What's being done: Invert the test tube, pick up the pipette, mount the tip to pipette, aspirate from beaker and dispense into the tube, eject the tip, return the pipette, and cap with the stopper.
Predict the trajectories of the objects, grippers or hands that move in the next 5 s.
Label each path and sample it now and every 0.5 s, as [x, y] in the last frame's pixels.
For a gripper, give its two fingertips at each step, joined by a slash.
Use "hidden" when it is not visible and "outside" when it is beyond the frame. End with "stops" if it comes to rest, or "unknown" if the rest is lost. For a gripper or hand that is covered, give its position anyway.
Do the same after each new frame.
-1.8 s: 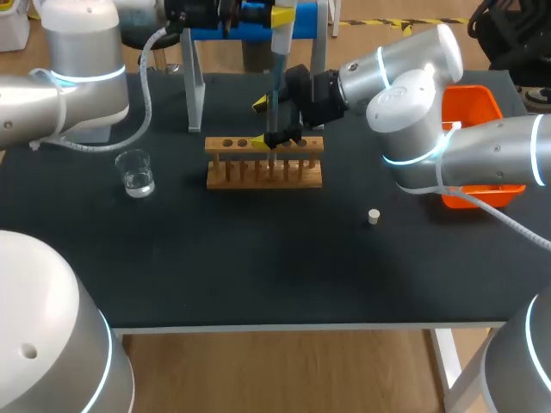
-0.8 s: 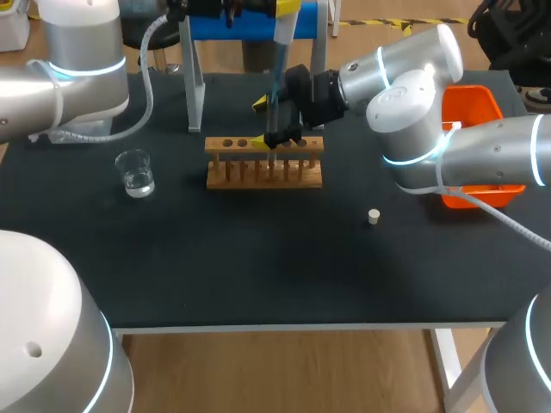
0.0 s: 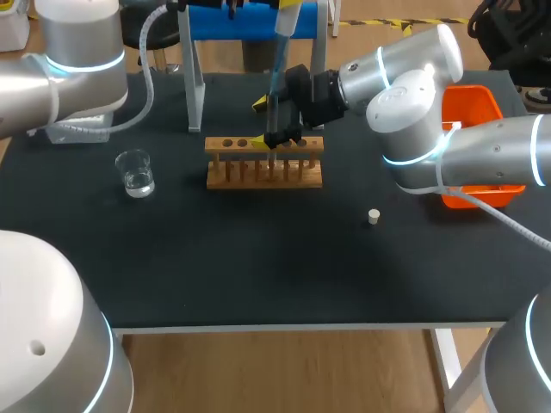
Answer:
white and blue pipette: [289, 7] [273, 39] [256, 70] [253, 95] [270, 106] [279, 109] stops
translucent blue pipette tip: [272, 89] [260, 119] [248, 149] [248, 171] [265, 177] [275, 179] stops
robot's left gripper: outside outside [254, 36]/[255, 47] [262, 71]/[265, 82] [280, 79]/[285, 89] [289, 85]/[293, 95] stops
robot's right gripper: [249, 143]/[251, 112] [249, 143]/[251, 112] [249, 143]/[251, 112] [249, 143]/[251, 112] [249, 143]/[251, 112] [249, 143]/[251, 112] [249, 143]/[251, 112] [262, 139]/[264, 108] [292, 140]/[293, 109] [315, 144]/[312, 109] [331, 144]/[324, 107]

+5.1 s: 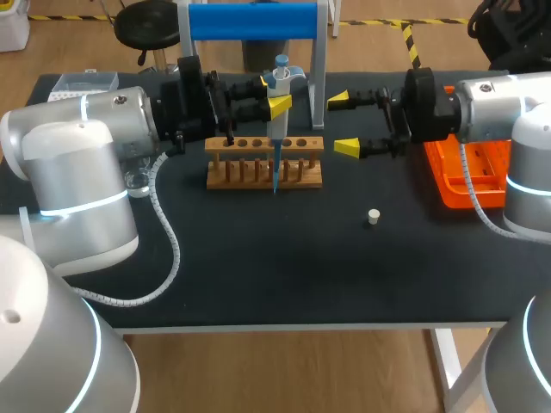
white and blue pipette: [280, 110] [280, 110] [280, 110] [280, 110] [280, 110] [280, 110] [280, 110] [280, 110] [291, 109] [304, 108] [336, 100]
translucent blue pipette tip: [275, 181] [275, 181] [275, 181] [275, 181] [275, 181] [275, 181] [275, 182] [275, 182] [284, 181] [295, 178] [322, 170]
robot's left gripper: [287, 86]/[291, 96] [287, 86]/[291, 96] [287, 86]/[291, 96] [287, 86]/[291, 96] [287, 86]/[291, 96] [287, 86]/[291, 96] [287, 86]/[291, 96] [287, 86]/[291, 96] [285, 80]/[293, 102] [282, 73]/[296, 110] [282, 73]/[296, 110]
robot's right gripper: [331, 144]/[324, 107] [316, 140]/[309, 104] [295, 136]/[289, 104] [278, 128]/[274, 103] [269, 122]/[266, 104] [264, 120]/[262, 106] [263, 118]/[261, 108] [263, 118]/[261, 108] [263, 120]/[261, 110] [281, 119]/[278, 109] [323, 109]/[319, 98]

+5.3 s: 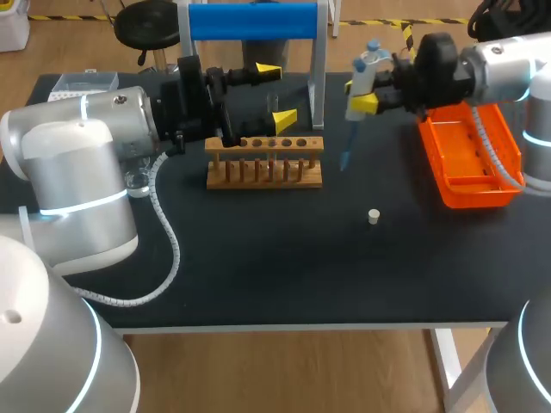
white and blue pipette: [362, 93] [380, 90] [389, 86] [439, 67] [494, 55] [518, 57] [520, 62] stops
translucent blue pipette tip: [344, 162] [358, 159] [366, 155] [410, 137] [461, 124] [483, 124] [487, 131] [491, 139] stops
robot's left gripper: [282, 73]/[296, 110] [282, 72]/[296, 110] [282, 72]/[296, 110] [282, 72]/[296, 110] [282, 72]/[296, 110] [282, 72]/[296, 110] [282, 72]/[296, 110] [282, 72]/[296, 110] [282, 72]/[296, 110] [282, 72]/[296, 110] [290, 64]/[304, 102]
robot's right gripper: [350, 101]/[345, 91] [365, 100]/[360, 89] [366, 98]/[362, 88] [426, 72]/[421, 62] [484, 61]/[480, 51] [510, 64]/[506, 54] [512, 69]/[506, 61] stops

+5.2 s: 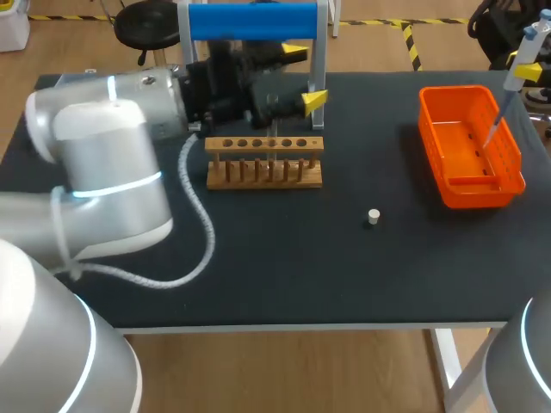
robot's left gripper: [311, 53]/[327, 90] [384, 24]/[400, 59] [428, 18]/[438, 39] [438, 29]/[438, 29] [438, 29]/[438, 29] [439, 29]/[439, 29] [468, 13]/[468, 13] [506, 3]/[506, 3] outside [528, 1]/[528, 1] [529, 4]/[529, 4]

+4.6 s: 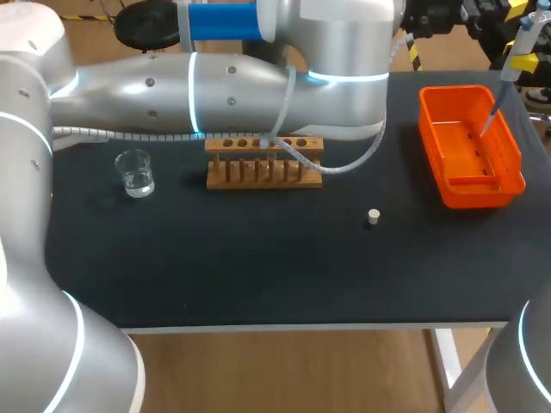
translucent blue pipette tip: [487, 126] [487, 126] [487, 126] [487, 126] [487, 126] [487, 126] [487, 127] [488, 128] [484, 131] [461, 142] [447, 148]
robot's left gripper: [528, 3]/[528, 3] [529, 5]/[529, 5] [533, 6]/[533, 6] [536, 9]/[536, 9] [536, 10]/[536, 10] [536, 12]/[536, 12] [536, 15]/[536, 15] [535, 21]/[535, 21] [536, 22]/[536, 22] [532, 25]/[532, 25] [533, 9]/[533, 9]

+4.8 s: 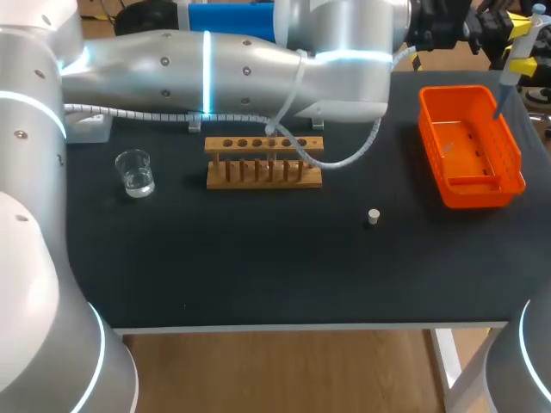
white and blue pipette: [517, 59] [518, 57] [518, 56] [518, 54] [518, 54] [518, 54] [518, 54] [518, 54] [518, 54] [516, 56] [490, 65]
robot's left gripper: [531, 22]/[531, 22] outside outside outside/[489, 17] [406, 26]/[416, 58] [345, 57]/[355, 89] [303, 64]/[312, 96] [293, 66]/[301, 98] stops
robot's right gripper: [507, 63]/[502, 54] [508, 60]/[503, 51] [508, 60]/[503, 51] [508, 60]/[503, 51] [508, 60]/[503, 51] [508, 60]/[503, 51] [508, 60]/[503, 51] [508, 60]/[503, 51] [508, 60]/[503, 51] [508, 59]/[504, 51] [481, 76]/[475, 66]

